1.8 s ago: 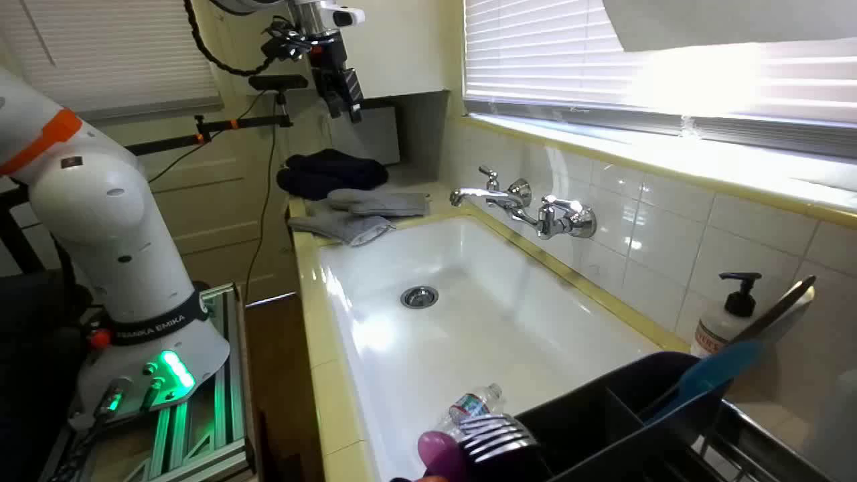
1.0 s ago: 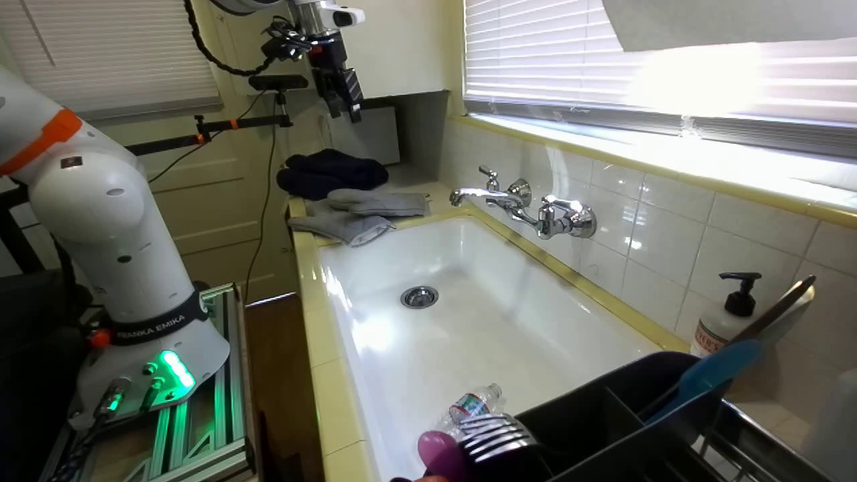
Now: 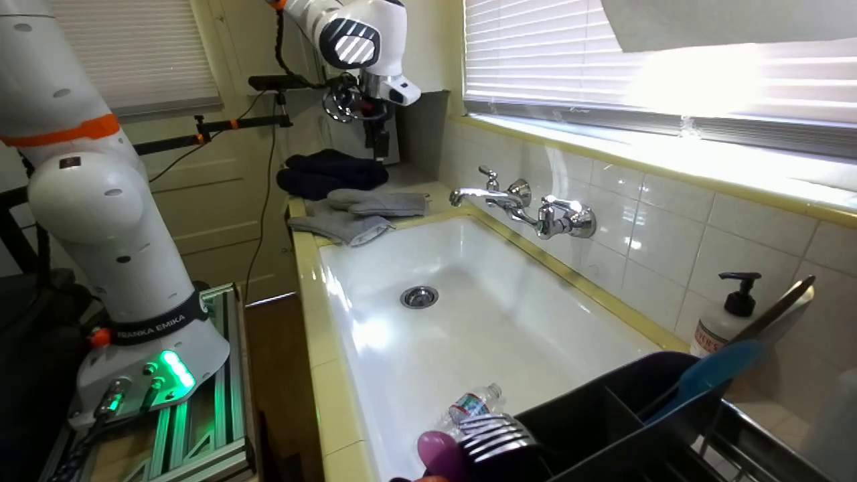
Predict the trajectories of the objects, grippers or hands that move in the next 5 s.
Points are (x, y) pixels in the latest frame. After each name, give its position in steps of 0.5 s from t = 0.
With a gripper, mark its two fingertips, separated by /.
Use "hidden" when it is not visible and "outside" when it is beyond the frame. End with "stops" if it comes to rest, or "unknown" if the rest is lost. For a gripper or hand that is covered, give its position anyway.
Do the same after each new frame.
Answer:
grey oven mitt: (378, 202) (378, 202) (378, 202) (378, 202) (377, 202) (377, 202) (376, 201) (376, 198) (376, 193) (375, 185) (370, 168)
gripper: (378, 167)/(369, 149) (380, 168)/(372, 150) (388, 191)/(380, 170) (394, 203)/(386, 180) (398, 210)/(390, 188) (398, 216)/(391, 193) (398, 216)/(393, 200) (399, 207)/(398, 202) (402, 193)/(401, 189) (397, 179)/(396, 175) (390, 159)/(388, 156)

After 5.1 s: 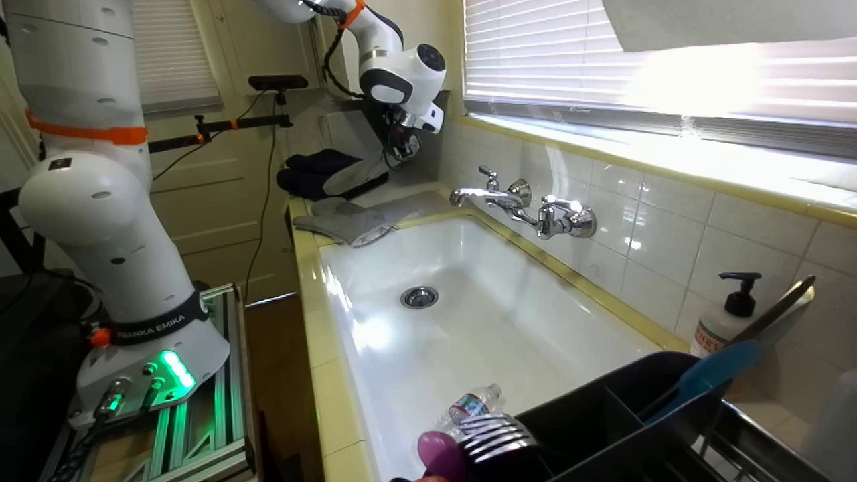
grey oven mitt: (370, 166) (375, 143) (377, 124) (379, 99) (379, 99) (393, 74) (402, 47) (403, 24) (404, 10) (406, 2) (414, 1)
gripper: (389, 157)/(387, 153) (391, 133)/(388, 129) (390, 112)/(387, 109) (387, 86)/(383, 83) (386, 84)/(382, 82) (397, 66)/(392, 64) (408, 21)/(404, 20) outside outside outside outside

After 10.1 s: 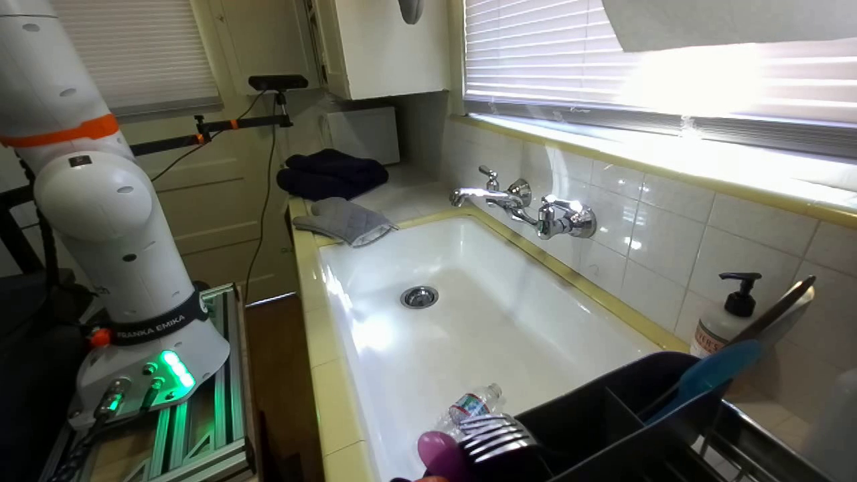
grey oven mitt: (410, 0) (406, 1) (402, 2) (388, 5) stops
gripper: outside outside outside outside outside outside/(394, 1) (404, 51)/(372, 55) (407, 49)/(376, 53) (402, 80)/(377, 80) (391, 99)/(362, 94) (387, 104)/(357, 99)

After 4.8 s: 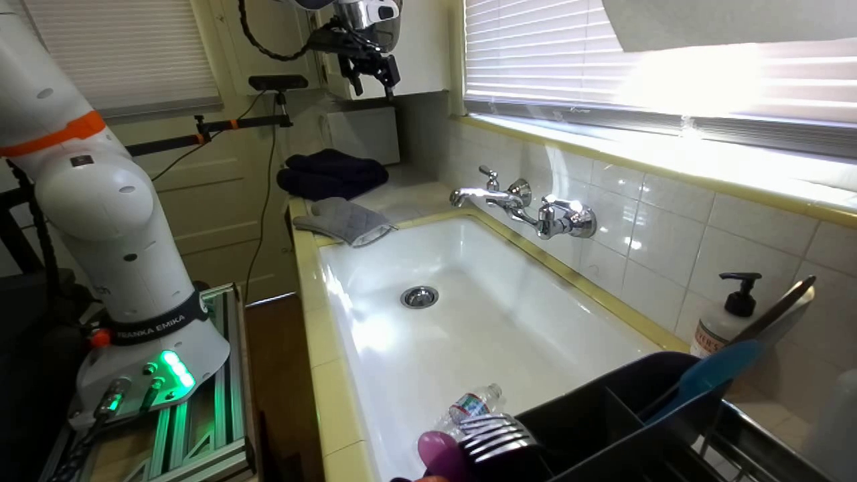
gripper: (390, 100)/(361, 95) (385, 106)/(355, 102) (386, 114)/(356, 111) (372, 128)/(341, 125) (356, 153)/(322, 150) (356, 161)/(323, 158) (353, 183)/(320, 181) (355, 201)/(324, 204) (356, 207)/(325, 211) (356, 209)/(325, 212) (358, 214)/(327, 217)

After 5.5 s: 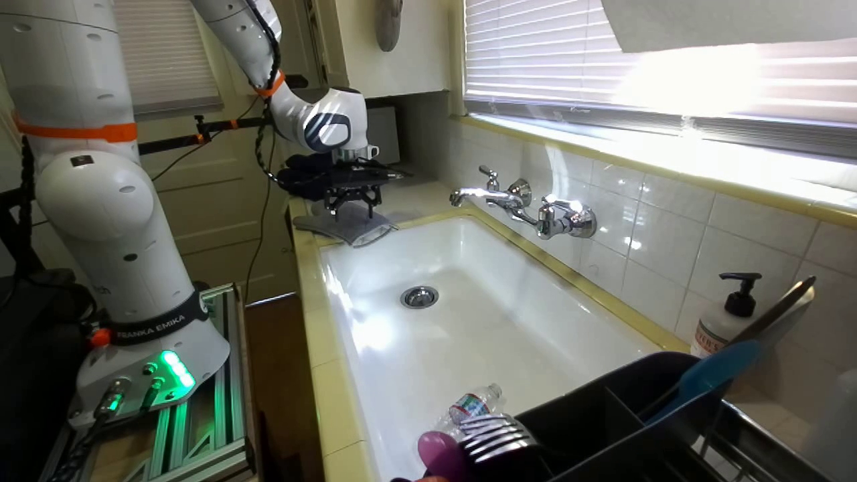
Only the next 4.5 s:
gripper: (369, 217)/(339, 221) (364, 218)/(333, 215) (358, 220)/(327, 215) (358, 225)/(332, 214) (348, 230)/(328, 214) (336, 238)/(322, 220) (348, 235)/(335, 217) (358, 232)/(345, 214) (370, 223)/(354, 208) (368, 223)/(352, 208)

